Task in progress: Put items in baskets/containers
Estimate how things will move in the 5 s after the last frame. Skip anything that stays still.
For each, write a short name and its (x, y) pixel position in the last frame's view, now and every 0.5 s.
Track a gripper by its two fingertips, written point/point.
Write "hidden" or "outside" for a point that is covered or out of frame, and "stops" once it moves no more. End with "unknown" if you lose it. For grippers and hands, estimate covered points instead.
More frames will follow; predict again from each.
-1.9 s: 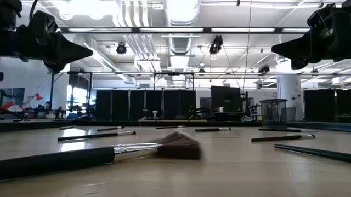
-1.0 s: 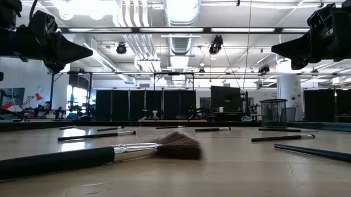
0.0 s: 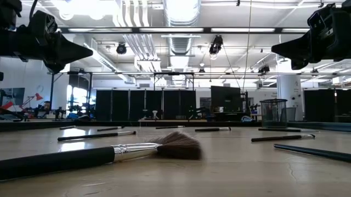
thin black makeup brush: (289, 130) (289, 130) (289, 130) (289, 130) (289, 130) (289, 130) (289, 130) (274, 123) (235, 105) (182, 113) (148, 97)
robot's left gripper: (91, 59)/(91, 59) (91, 59)/(91, 59) (91, 58)/(91, 58) (92, 55)/(92, 55) (92, 59)/(92, 59) (93, 67)/(93, 67) (93, 69)/(93, 69) (92, 73)/(92, 73) (90, 92)/(90, 84) (102, 84)/(102, 74) (118, 96)/(118, 87)
robot's right gripper: (272, 50)/(272, 50) (272, 50)/(272, 50) (272, 42)/(272, 42) (269, 44)/(269, 44) (267, 68)/(267, 69) (301, 111)/(305, 111) (312, 133)/(316, 131) (306, 132)/(306, 132) (262, 98)/(262, 98) (208, 108)/(208, 108) (177, 87)/(176, 87)

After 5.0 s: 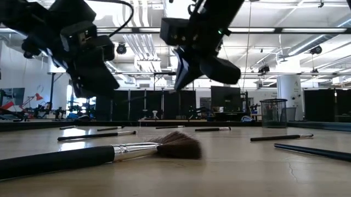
thin black makeup brush: (148, 97) (141, 89) (134, 82) (158, 52) (168, 43) (173, 39) (199, 46) (250, 72) (269, 94) (273, 108) (274, 111)
robot's left gripper: (118, 96)/(118, 87) (124, 101)/(124, 97) (132, 88)/(132, 87) (159, 65)/(159, 64) (173, 51)/(173, 50) (173, 55)/(173, 54) (162, 66)/(162, 61) (153, 76)/(153, 72) (152, 76)/(152, 72) (152, 78)/(152, 74) (150, 80)/(150, 76)
robot's right gripper: (177, 87)/(176, 87) (171, 79)/(171, 79) (191, 61)/(190, 59) (183, 35)/(184, 43) (177, 10)/(179, 20) (175, 19)/(175, 19) (198, 28)/(198, 28) (255, 60)/(255, 60) (265, 83)/(265, 83) (264, 94)/(267, 94) (262, 86)/(264, 86)

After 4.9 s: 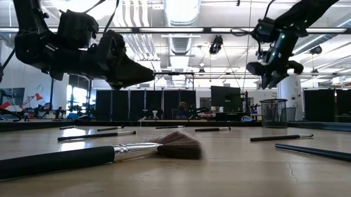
black eyeshadow brush: (97, 136) (97, 136) (97, 136) (95, 134) (94, 122) (121, 94) (148, 67) (168, 41) (160, 21) (158, 14) (163, 48)
robot's left gripper: (152, 78)/(152, 74) (126, 104)/(126, 102) (128, 125)/(130, 125) (133, 131)/(135, 132) (138, 105)/(138, 105) (142, 35)/(142, 35) (175, 12)/(175, 12) (181, 9)/(181, 9) (182, 5)/(182, 5) (182, 5)/(182, 5) (184, 24)/(184, 24)
robot's right gripper: (263, 88)/(267, 88) (246, 75)/(246, 75) (237, 68)/(237, 68) (235, 70)/(235, 70) (236, 71)/(236, 71) (214, 70)/(214, 70) (189, 49)/(189, 51) (179, 21)/(182, 30) (171, 13)/(172, 19) (171, 16)/(171, 16) (171, 22)/(171, 22)

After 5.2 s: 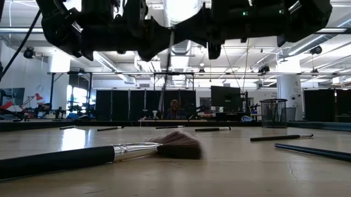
black eyeshadow brush: (166, 70) (217, 123) (226, 135) (223, 134) (215, 121) (208, 108) (200, 98) (191, 96) (183, 95) (173, 51) (172, 32)
robot's left gripper: (184, 38)/(184, 38) (160, 83)/(160, 83) (157, 90)/(157, 90) (156, 92)/(156, 92) (155, 106)/(155, 105) (155, 109)/(154, 104) (157, 102)/(155, 95) (155, 117)/(154, 111) (156, 117)/(156, 116) (162, 77)/(162, 77) (167, 60)/(166, 60)
robot's right gripper: (171, 34)/(171, 34) (196, 81)/(196, 81) (234, 108)/(233, 109) (251, 136)/(248, 136) (249, 132)/(248, 132) (214, 89)/(214, 89) (227, 98)/(227, 98) (213, 87)/(213, 87) (219, 84)/(218, 82) (201, 80)/(203, 80) (187, 21)/(192, 31)

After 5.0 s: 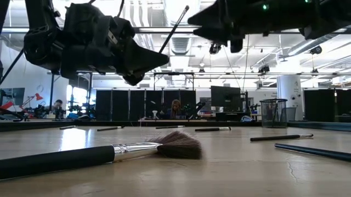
black eyeshadow brush: (172, 32) (173, 33) (175, 36) (211, 41) (253, 61) (267, 81) (269, 94) (271, 106) (272, 110) stops
robot's left gripper: (167, 60)/(166, 60) (169, 59)/(169, 59) (169, 66)/(168, 63) (167, 76)/(166, 71) (166, 77)/(165, 73) (164, 80)/(163, 77) (163, 83)/(162, 80) (163, 84)/(162, 80) (163, 84)/(162, 80) (162, 86)/(161, 83) (159, 95)/(158, 92)
robot's right gripper: (187, 21)/(192, 31) (179, 5)/(182, 13) (180, 8)/(180, 8) (207, 12)/(207, 12) (255, 47)/(255, 47) (265, 74)/(265, 74) (262, 86)/(262, 86) (266, 90)/(270, 90) (267, 80)/(274, 80) (261, 81)/(261, 81) (274, 76)/(274, 76)

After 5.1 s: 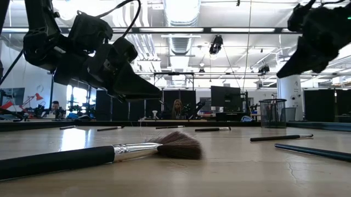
small-tipped black makeup brush: (281, 137) (278, 133) (274, 129) (270, 125) (229, 81) (213, 92) (201, 102) (189, 93) (177, 75) (169, 43) (175, 37)
robot's left gripper: (159, 95)/(157, 92) (158, 96)/(157, 93) (158, 97)/(156, 93) (158, 112)/(157, 107) (169, 97)/(167, 90) (171, 87)/(169, 76) (167, 100)/(166, 91) (165, 96)/(164, 90) (165, 89)/(165, 89) (170, 53)/(170, 52) (176, 49)/(176, 49)
robot's right gripper: (279, 77)/(279, 77) (311, 123)/(306, 121) (315, 138)/(309, 135) (299, 125)/(299, 125) (263, 83)/(263, 83) (254, 94)/(254, 94) (225, 84)/(225, 84) (213, 75)/(213, 75) (226, 56)/(225, 52) (195, 17)/(198, 24) (180, 15)/(184, 23)

